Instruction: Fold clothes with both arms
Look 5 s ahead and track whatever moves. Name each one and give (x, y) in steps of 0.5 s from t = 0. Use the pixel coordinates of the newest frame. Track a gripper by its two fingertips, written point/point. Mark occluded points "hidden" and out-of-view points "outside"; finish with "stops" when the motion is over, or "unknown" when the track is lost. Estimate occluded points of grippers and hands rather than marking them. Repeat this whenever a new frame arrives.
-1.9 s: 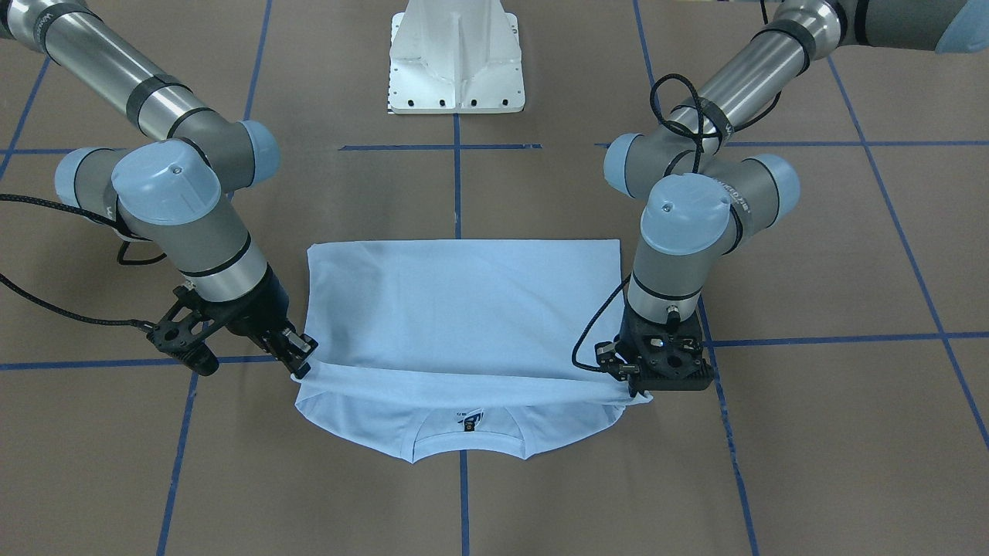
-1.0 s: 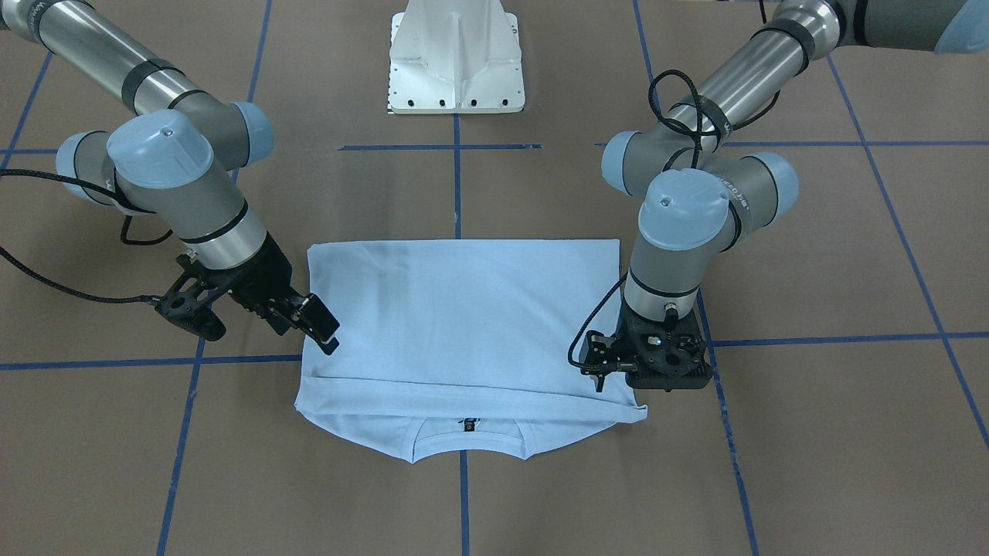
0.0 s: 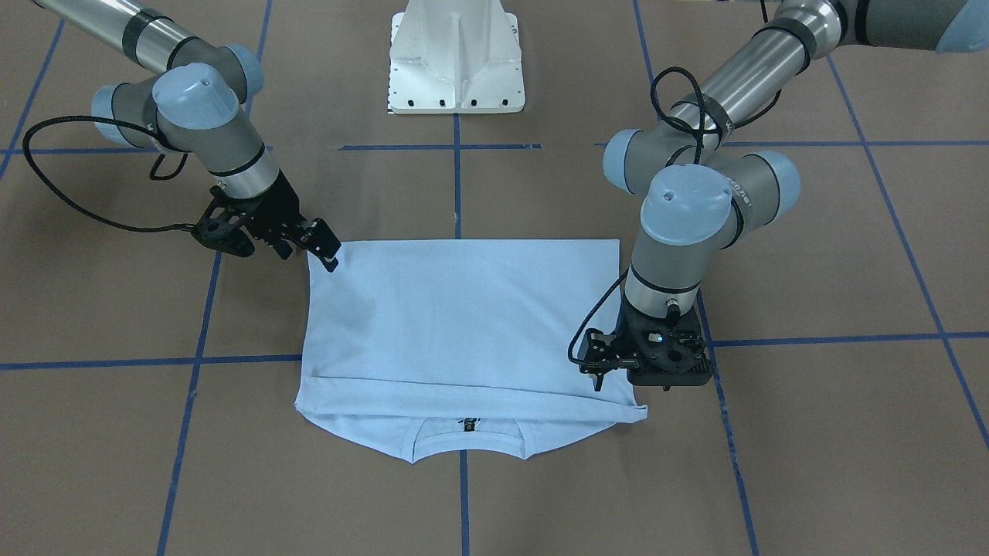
light blue T-shirt: (467, 343) (467, 343) (465, 341) (446, 325) (428, 308) (408, 287) (383, 224) (376, 208) stops
robot's left gripper: (661, 387)/(599, 387) (661, 388)/(599, 387) (662, 388)/(599, 387) (663, 388)/(601, 387) (663, 388)/(601, 387) (663, 388)/(601, 387) (667, 386)/(605, 385) (664, 383)/(601, 382) (629, 348)/(568, 341) (585, 284)/(529, 285) (539, 209)/(490, 218)
robot's right gripper: (332, 269)/(290, 258) (341, 254)/(300, 245) (339, 254)/(302, 245) (323, 256)/(314, 254) (306, 241)/(305, 241) (283, 171)/(282, 171) (316, 84)/(316, 84) (328, 59)/(312, 58) (342, 103)/(303, 101) (334, 139)/(293, 140) (327, 155)/(286, 155)

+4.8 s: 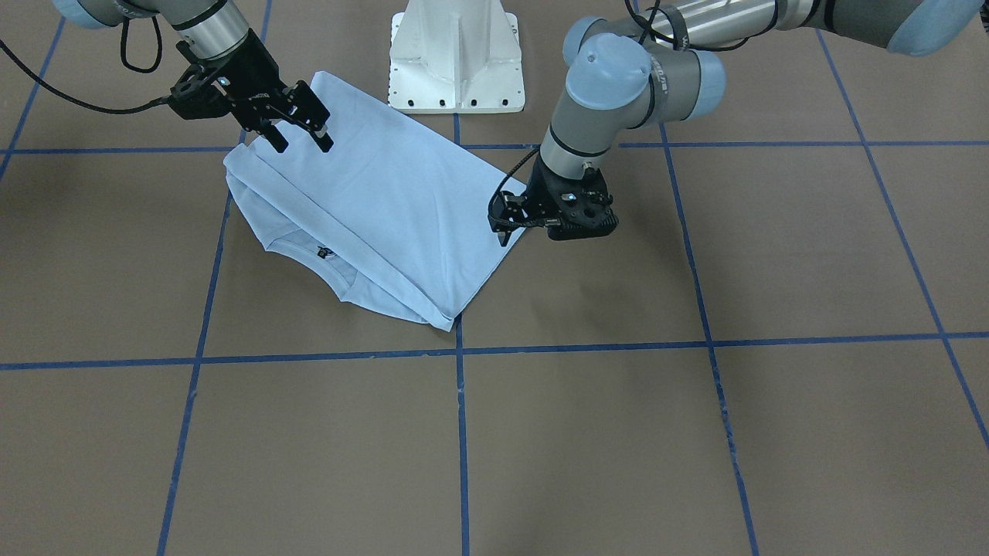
light blue T-shirt: (376, 207) (376, 207) (376, 207) (376, 207) (380, 210) (403, 224) (427, 239) (448, 272) (470, 312) (475, 320) (477, 322)
robot's left gripper: (557, 240)/(505, 245) (539, 199)/(494, 212) (556, 197)/(514, 213) (551, 195)/(516, 208) (534, 200)/(529, 202) (533, 203)/(533, 203) (570, 253)/(570, 254) (602, 350)/(602, 350) (582, 425)/(582, 425) (593, 451)/(575, 455) (646, 464)/(586, 476)
robot's right gripper: (328, 150)/(287, 151) (329, 158)/(288, 158) (338, 165)/(296, 165) (338, 166)/(297, 166) (338, 166)/(296, 166) (335, 167)/(294, 167) (323, 170)/(282, 170) stops

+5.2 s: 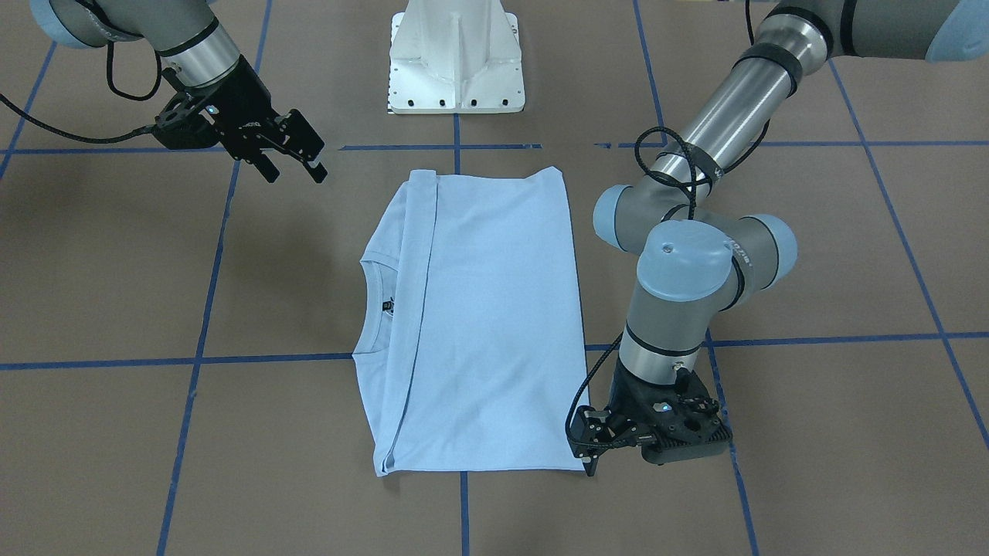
robot's left gripper: (654, 461)/(590, 471) (681, 423)/(616, 423) (688, 368)/(625, 362) (688, 360)/(625, 352) (686, 359)/(623, 352) (684, 359)/(622, 351) (682, 358)/(620, 351) (677, 357)/(615, 349) (669, 353)/(608, 345) stops
robot's right gripper: (322, 180)/(278, 180) (368, 196)/(314, 193) (418, 199)/(363, 202) (449, 195)/(399, 200) (451, 195)/(402, 196) (440, 195)/(392, 195) (434, 197)/(386, 197) (423, 199)/(375, 198) (395, 200)/(345, 198) (394, 200)/(341, 199) (422, 219)/(370, 222)

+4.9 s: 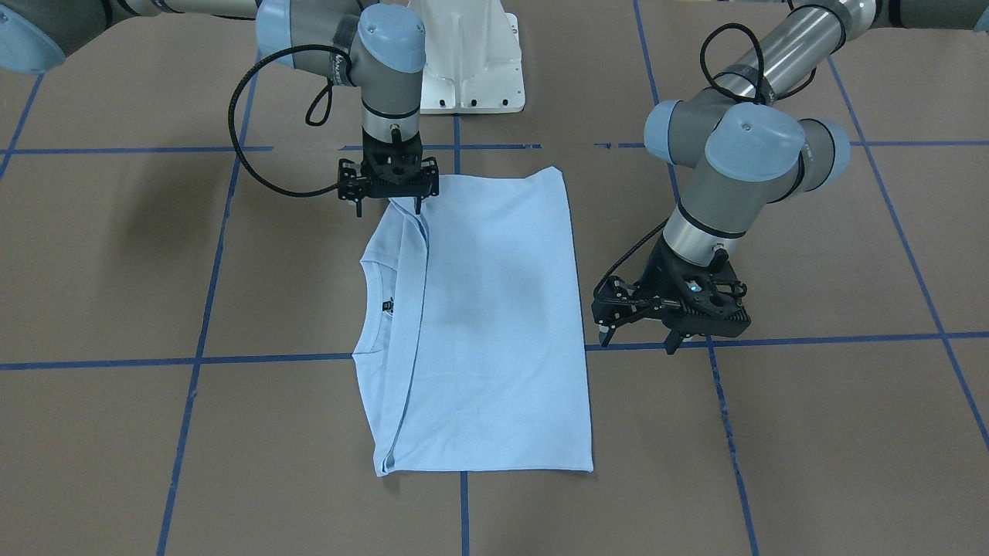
robot's right gripper: (415, 213)/(362, 215) (430, 227)/(379, 230) (425, 224)/(375, 226) (417, 225)/(366, 226) (407, 230)/(355, 230) (410, 229)/(359, 229) (415, 228)/(363, 228) (413, 226)/(363, 226) (410, 227)/(359, 227) (401, 231)/(350, 230) (387, 237)/(335, 236)

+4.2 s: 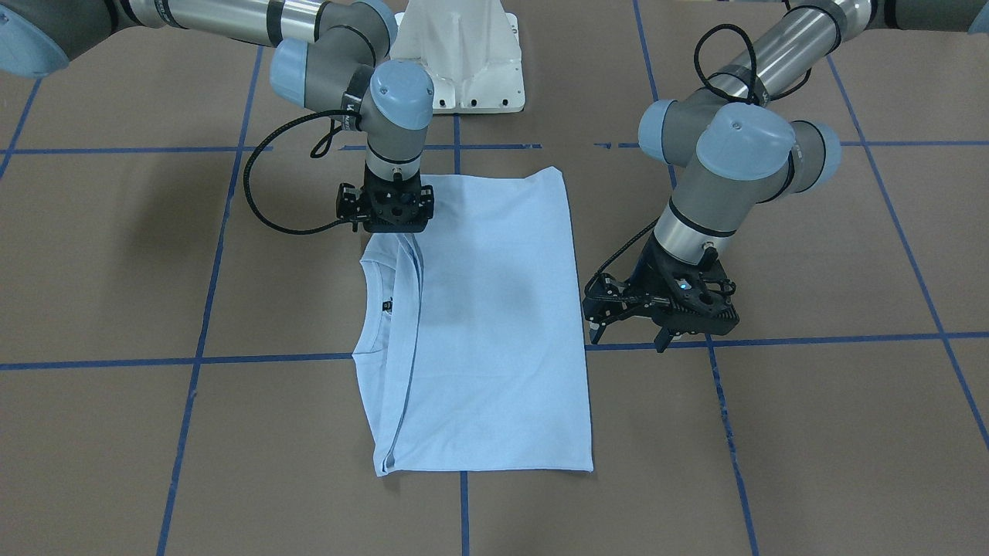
robot's left gripper: (655, 349)/(595, 341) (650, 347)/(591, 338) (646, 345)/(586, 336) (644, 344)/(585, 335) (606, 299)/(552, 293) (575, 216)/(525, 217) (564, 178)/(520, 188) (576, 177)/(535, 190) (576, 175)/(538, 187) stops
robot's right gripper: (407, 228)/(356, 228) (396, 233)/(344, 232) (379, 240)/(327, 238) (379, 235)/(325, 233) (390, 210)/(332, 211) (389, 192)/(330, 192) (383, 184)/(324, 183) stops

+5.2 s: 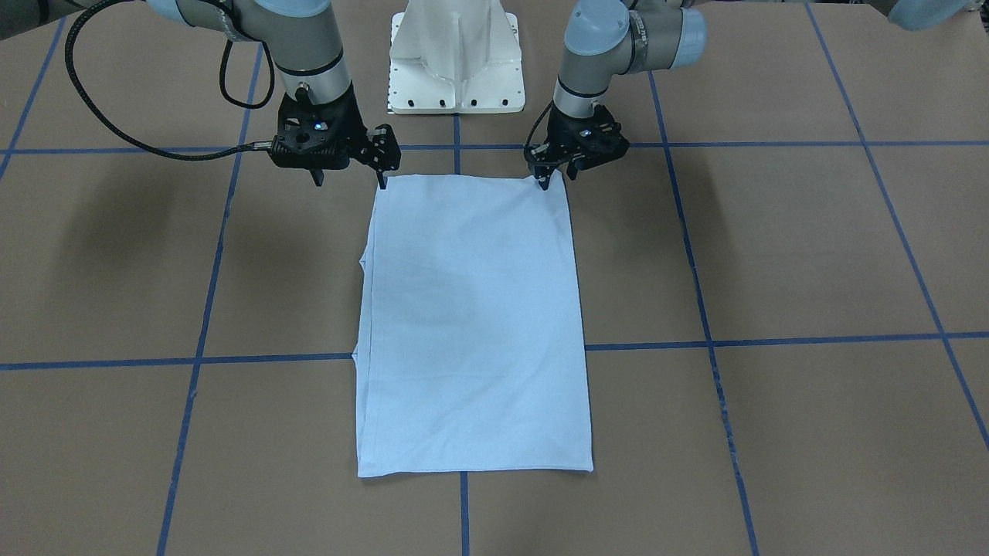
robot's left gripper: (569, 179)/(544, 187) (566, 178)/(543, 186) (552, 181)/(549, 182) (552, 178)/(551, 178) (552, 163)/(552, 163) (547, 160)/(546, 160) (544, 159)/(543, 159) (539, 157)/(539, 157) stops
robot's right gripper: (381, 186)/(323, 183) (379, 187)/(321, 184) (379, 186)/(321, 183) (378, 187)/(320, 183) (397, 174)/(344, 166) (413, 169)/(369, 154) (410, 186)/(369, 168) (409, 192)/(368, 173) (409, 193)/(368, 174) (413, 187)/(372, 168) (416, 181)/(375, 162)

